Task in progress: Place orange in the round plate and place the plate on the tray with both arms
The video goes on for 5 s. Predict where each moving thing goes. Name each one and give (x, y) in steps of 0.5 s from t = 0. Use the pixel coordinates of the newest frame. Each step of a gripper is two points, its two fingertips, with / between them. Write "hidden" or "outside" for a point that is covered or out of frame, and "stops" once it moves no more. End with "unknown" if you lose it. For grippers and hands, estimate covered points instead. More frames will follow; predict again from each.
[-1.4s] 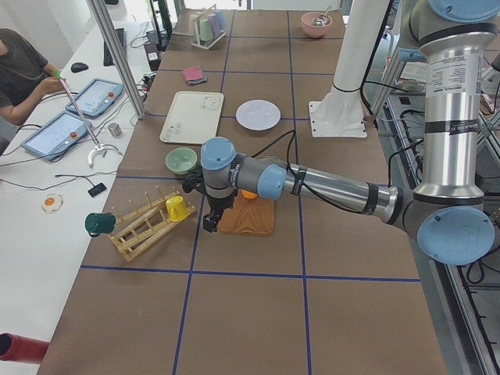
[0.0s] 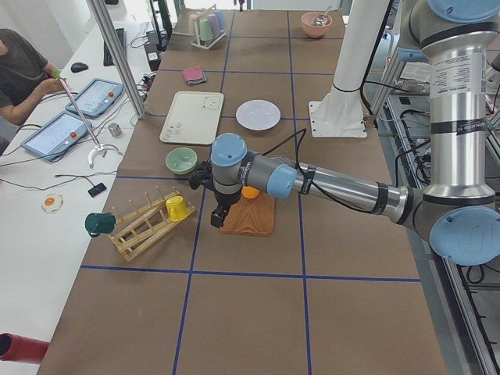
orange: (251, 190) (251, 190) (251, 190) (251, 189) (252, 184) (254, 179) (255, 145) (256, 112) (257, 114) stops
robot's left gripper: (220, 224)/(233, 203) (226, 206)/(237, 186) (240, 190)/(249, 174) (245, 193)/(254, 178) (244, 196)/(252, 182) (247, 189)/(253, 177) (252, 142)/(256, 130) (252, 118)/(254, 108) (255, 119)/(258, 110) (256, 122)/(259, 111) (252, 121)/(256, 109)
robot's right gripper: (242, 11)/(236, 6) (242, 18)/(236, 13) (241, 19)/(235, 14) (241, 19)/(235, 14) (242, 20)/(235, 15) (241, 20)/(234, 15) (242, 21)/(235, 17) (242, 24)/(235, 19) (241, 25)/(235, 20) (242, 25)/(235, 20) (241, 29)/(234, 24)

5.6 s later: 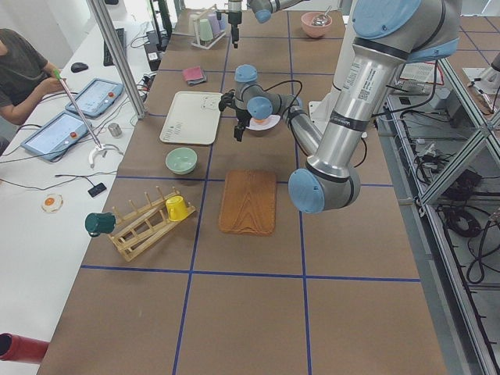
orange: (259, 116) (259, 116) (259, 116) (259, 116) (259, 116) (258, 115) (250, 111) (232, 106) (202, 98) (188, 115) (189, 114)
round white plate: (258, 115) (258, 115) (258, 115) (258, 115) (258, 115) (257, 114) (253, 110) (239, 104) (210, 98) (193, 115) (193, 116)
robot's left gripper: (239, 141)/(247, 127) (224, 161)/(235, 147) (207, 184)/(222, 167) (205, 186)/(220, 170) (205, 186)/(220, 169) (205, 185)/(220, 169) (205, 185)/(220, 168) (205, 184)/(220, 167) (208, 180)/(223, 163) (215, 182)/(230, 165) (215, 182)/(230, 165)
robot's right gripper: (237, 48)/(235, 44) (235, 60)/(239, 61) (248, 75)/(254, 82) (263, 84)/(268, 93) (264, 91)/(268, 100) (262, 97)/(266, 104) (261, 101)/(261, 102) (250, 89)/(250, 90) (220, 88)/(220, 89) (204, 103)/(205, 103) (207, 95)/(211, 100)

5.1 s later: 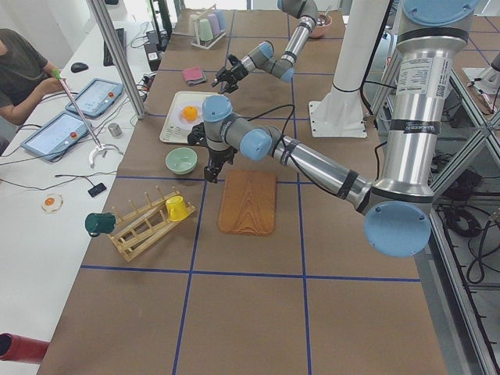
robot's left gripper: (215, 182)/(230, 165) (214, 182)/(229, 165) (214, 183)/(229, 166) (214, 183)/(229, 166) (216, 184)/(231, 167) (218, 188)/(234, 171) (221, 204)/(237, 187) (226, 231)/(238, 207) (228, 233)/(239, 208) (227, 228)/(238, 204) (220, 222)/(233, 199)
robot's right gripper: (212, 89)/(218, 95) (232, 62)/(240, 72) (231, 36)/(236, 42) (230, 17)/(230, 18) (232, 17)/(229, 15) (234, 15)/(228, 8) (238, 3)/outside (243, 3)/outside stops

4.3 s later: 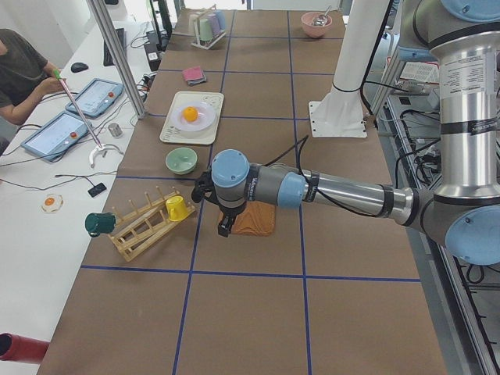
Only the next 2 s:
robot's left gripper: (228, 231)/(239, 206) (224, 224)/(236, 200) (214, 223)/(228, 201) (211, 225)/(225, 202) (208, 221)/(223, 199)

